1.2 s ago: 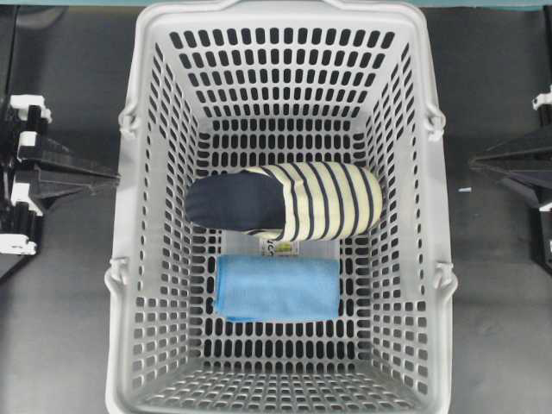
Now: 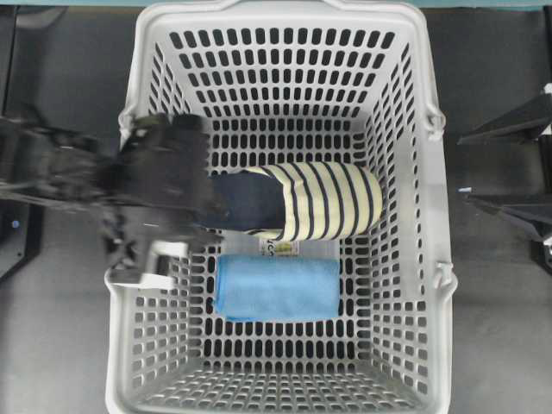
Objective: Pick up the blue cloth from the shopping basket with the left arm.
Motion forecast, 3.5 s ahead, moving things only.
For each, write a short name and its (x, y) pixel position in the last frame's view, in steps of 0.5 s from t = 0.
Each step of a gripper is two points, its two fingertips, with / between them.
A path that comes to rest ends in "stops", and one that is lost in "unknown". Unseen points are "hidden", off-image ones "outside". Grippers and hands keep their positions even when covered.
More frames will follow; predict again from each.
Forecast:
blue folded cloth: (277, 288) (277, 288) (277, 288) (278, 286) (279, 283) (279, 263) (280, 250) (280, 246)
robot's left gripper: (250, 207)/(245, 241) (310, 246)/(304, 313) (302, 258)/(298, 319) (294, 273)/(292, 303) (310, 276)/(309, 292) (299, 246)/(298, 267) (300, 234)/(299, 254) (300, 231)/(300, 251)

